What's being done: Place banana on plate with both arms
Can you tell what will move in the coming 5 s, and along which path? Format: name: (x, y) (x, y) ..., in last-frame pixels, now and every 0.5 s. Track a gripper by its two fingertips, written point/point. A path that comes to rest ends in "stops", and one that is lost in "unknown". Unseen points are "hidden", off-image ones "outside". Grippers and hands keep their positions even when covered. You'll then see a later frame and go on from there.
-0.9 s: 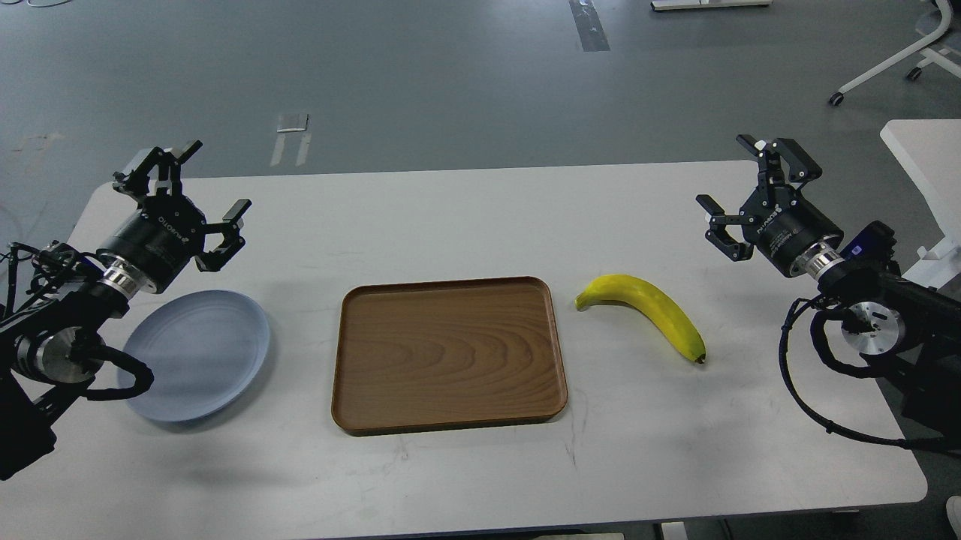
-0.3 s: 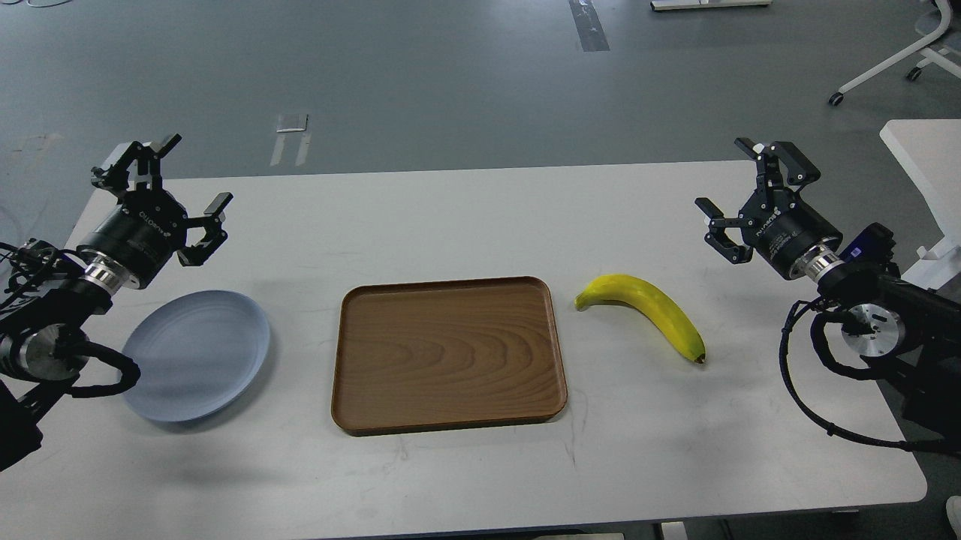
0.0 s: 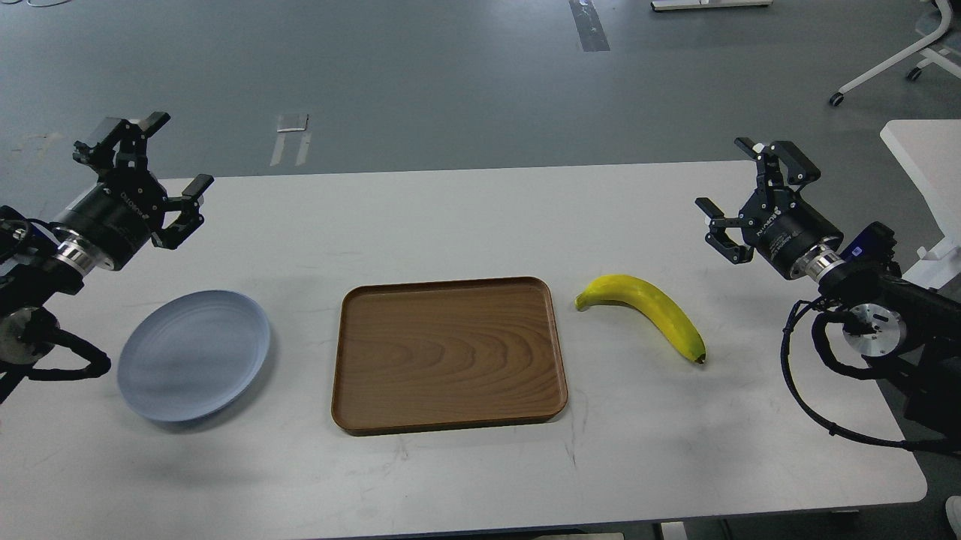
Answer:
light blue plate: (195, 355) (195, 355) (195, 355) (195, 355) (195, 355) (202, 343) (215, 284) (315, 300) (420, 321) (465, 337) (468, 347)
robot's left gripper: (172, 112)/(205, 169) (168, 220)/(125, 234) (126, 315)/(68, 315) (145, 334)/(93, 338) (139, 342)/(114, 345) (139, 337)/(139, 337) (154, 266)/(154, 266) (319, 230)/(319, 230) (411, 277)/(411, 277) (425, 292)/(425, 292) (445, 309)/(406, 288)
robot's right gripper: (744, 139)/(705, 194) (745, 132)/(706, 187) (749, 130)/(709, 185) (752, 130)/(712, 185) (752, 132)/(713, 187) (753, 131)/(713, 187) (755, 130)/(715, 186) (759, 129)/(718, 184) (807, 130)/(765, 186) stops

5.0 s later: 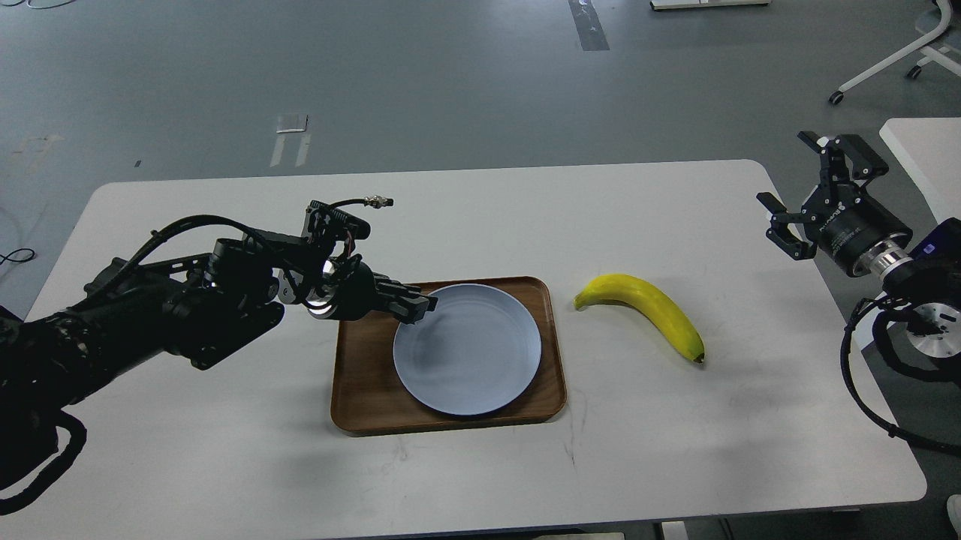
yellow banana: (647, 309) (647, 309) (647, 309) (647, 309) (647, 309) (647, 309) (647, 309) (626, 268) (520, 282) (479, 328) (466, 334)
robot's left gripper: (445, 304)/(406, 283) (374, 108)/(364, 157) (164, 101)/(219, 154) (158, 130)/(211, 180) (165, 133)/(217, 183) (168, 133)/(220, 183) (163, 132)/(216, 182) stops
robot's right gripper: (809, 132)/(767, 189) (805, 133)/(764, 189) (813, 136)/(772, 192) (720, 114)/(724, 165) (674, 281)/(718, 269) (640, 291)/(681, 270) (645, 303)/(645, 303) (637, 269)/(637, 269) (513, 281)/(513, 281) (480, 327)/(480, 327) (456, 333)/(479, 317)

